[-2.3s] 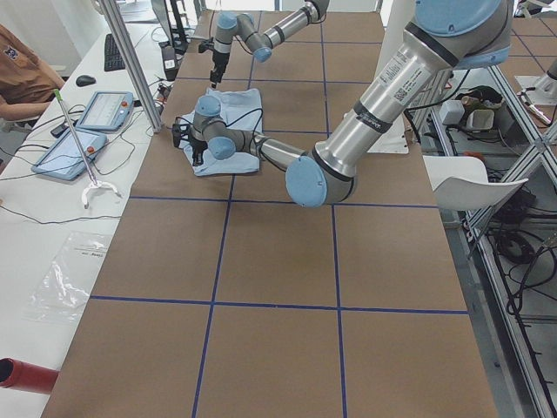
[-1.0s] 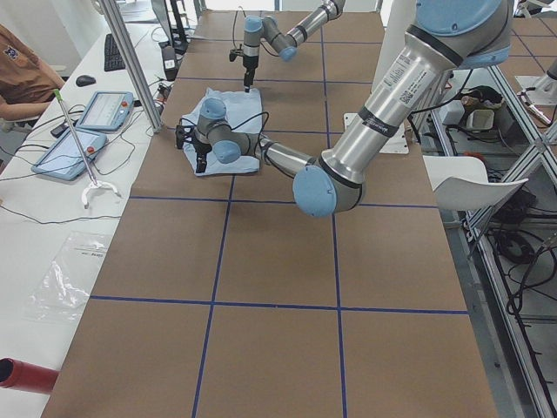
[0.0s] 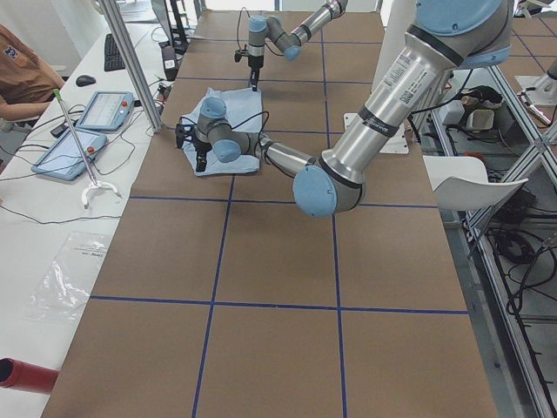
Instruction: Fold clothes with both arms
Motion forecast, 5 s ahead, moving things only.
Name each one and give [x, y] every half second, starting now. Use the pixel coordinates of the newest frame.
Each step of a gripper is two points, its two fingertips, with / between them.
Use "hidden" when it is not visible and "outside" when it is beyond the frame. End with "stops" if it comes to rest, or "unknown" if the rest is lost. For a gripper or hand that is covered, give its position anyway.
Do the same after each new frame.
light blue shirt: [225, 133] [245, 120] [264, 107] [278, 100] [286, 101] [294, 101] stops
robot's left gripper: [199, 171]/[198, 152] [199, 169]/[198, 151] [203, 162]/[203, 143] [206, 159]/[204, 140] [208, 155]/[207, 135] [225, 148]/[224, 129] [252, 140]/[248, 122] [263, 139]/[258, 123] [274, 142]/[268, 126] [280, 141]/[276, 126] [280, 138]/[279, 133]
robot's right gripper: [255, 91]/[255, 91] [269, 79]/[269, 79] [304, 69]/[304, 69] [340, 72]/[340, 72] [352, 74]/[350, 73] [331, 71]/[326, 68] [305, 56]/[303, 53] [297, 49]/[296, 46] stops

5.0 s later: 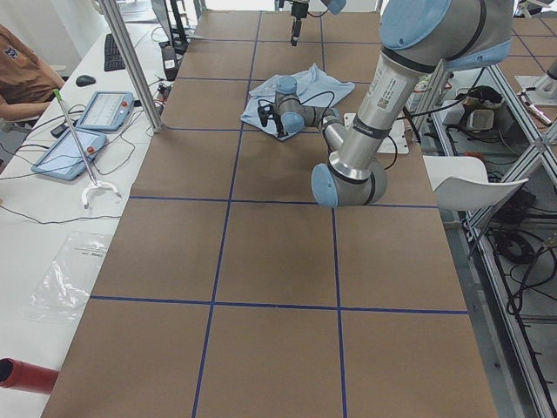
light blue shirt: [295, 101] [291, 105] [280, 112] [257, 125] [250, 129] [248, 131] stops
robot's left gripper: [280, 138]/[278, 133] [277, 131]/[277, 131] [241, 138]/[241, 137] [198, 141]/[198, 141] [184, 134]/[184, 133] [183, 139]/[180, 125] [184, 143]/[182, 125] [210, 156]/[209, 137] [229, 152]/[228, 132] [234, 153]/[233, 133] [236, 153]/[235, 133]
robot's right gripper: [294, 47]/[293, 44] [292, 45]/[292, 43] [290, 43]/[289, 41] [289, 43]/[288, 41] [286, 46]/[286, 43] [284, 46]/[284, 43] [281, 51]/[280, 49] [281, 71]/[280, 65] [283, 99]/[280, 88] [286, 117]/[280, 104] [289, 123]/[282, 110]

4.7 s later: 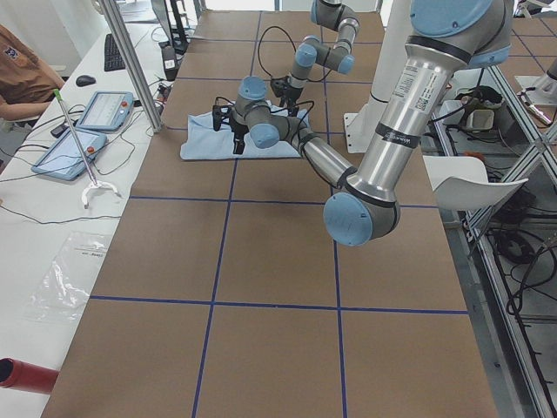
robot's left gripper: [235, 153]/[234, 133] [237, 153]/[236, 133] [238, 153]/[238, 133] [240, 150]/[239, 130] [244, 143]/[243, 124] [245, 141]/[244, 122] [244, 144]/[243, 124] [244, 145]/[243, 125] [244, 145]/[243, 125] [244, 144]/[243, 125] [249, 144]/[248, 124]
robot's right gripper: [288, 121]/[281, 108] [290, 125]/[283, 111] [291, 125]/[283, 111] [286, 118]/[279, 104] [285, 103]/[279, 90] [276, 90]/[271, 78] [259, 103]/[254, 89] [250, 117]/[245, 103] [254, 120]/[249, 107] [253, 116]/[247, 103] [244, 100]/[238, 88]

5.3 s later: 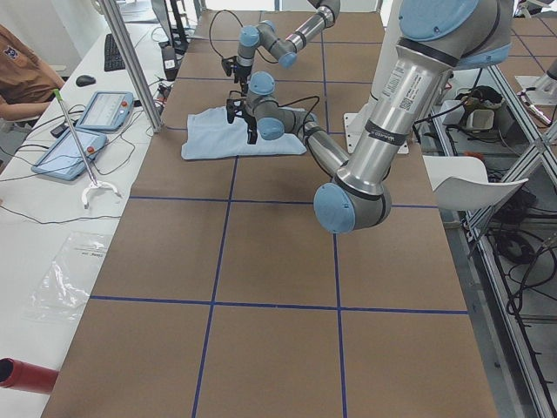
robot's left gripper: [249, 143]/[249, 123] [260, 139]/[258, 120] [293, 139]/[287, 122] [307, 152]/[301, 138] [307, 153]/[302, 141] [305, 152]/[302, 145] [304, 145]/[304, 144] [307, 139]/[307, 138] stops
robot's right gripper: [243, 96]/[237, 84] [249, 92]/[243, 82] [262, 86]/[258, 77] [272, 86]/[270, 78] [273, 87]/[271, 79] [273, 87]/[271, 79] [275, 88]/[273, 81] [284, 98]/[286, 90] [295, 108]/[302, 100] [301, 113]/[310, 104] [299, 117]/[308, 108]

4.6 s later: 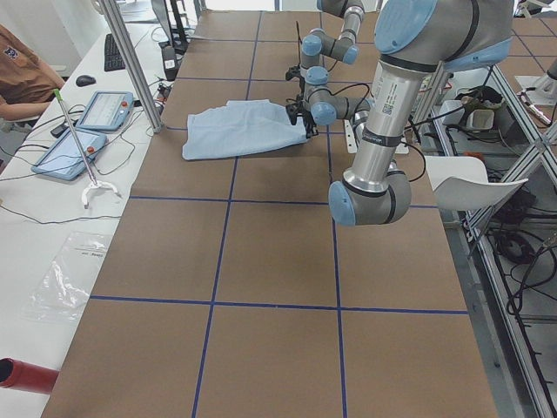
light blue shirt: [245, 130] [245, 130] [245, 130] [245, 130] [245, 130] [245, 130] [246, 130] [258, 128] [271, 127] [280, 126] [280, 127]
robot's left gripper: [308, 138]/[308, 138] [308, 137]/[308, 137] [308, 137]/[308, 137] [307, 137]/[307, 137] [307, 137]/[307, 136] [307, 137]/[307, 137] [307, 136]/[306, 136] [309, 129]/[309, 129] [325, 117]/[325, 117] [338, 112]/[337, 111] [323, 115]/[323, 115]
robot's right gripper: [301, 113]/[310, 104] [299, 117]/[308, 108] [299, 118]/[308, 109] [299, 119]/[308, 110] [301, 119]/[306, 114] [302, 118]/[304, 116] [301, 115]/[301, 114] [305, 109]/[305, 109] [326, 100]/[326, 100] [337, 93]/[337, 92] [316, 94]/[316, 94]

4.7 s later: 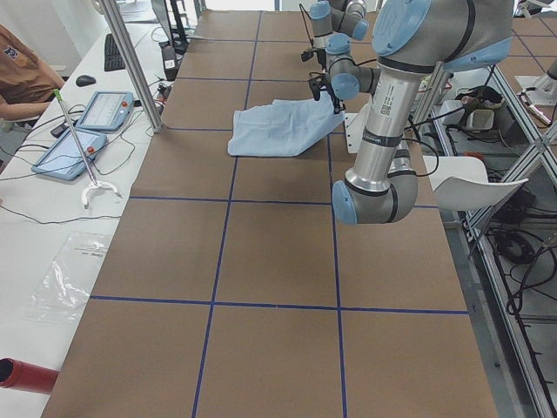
light blue shirt: [284, 126] [277, 127] [271, 128] [267, 129] stops
robot's left gripper: [336, 113]/[336, 113] [312, 117]/[312, 116] [277, 122]/[277, 122] [256, 128]/[256, 127] [247, 132]/[247, 132] [244, 133]/[244, 133] [237, 140]/[233, 128] [229, 150]/[226, 132] [207, 174]/[210, 154] [182, 214]/[193, 194] [194, 252]/[208, 228]
robot's right gripper: [332, 93]/[332, 93] [306, 95]/[306, 95] [279, 96]/[280, 95] [260, 101]/[261, 101] [251, 105]/[251, 104] [251, 106]/[251, 105] [246, 107]/[254, 101] [245, 105]/[252, 97] [236, 76]/[238, 66] [239, 40]/[238, 32] [260, 19]/[258, 12]

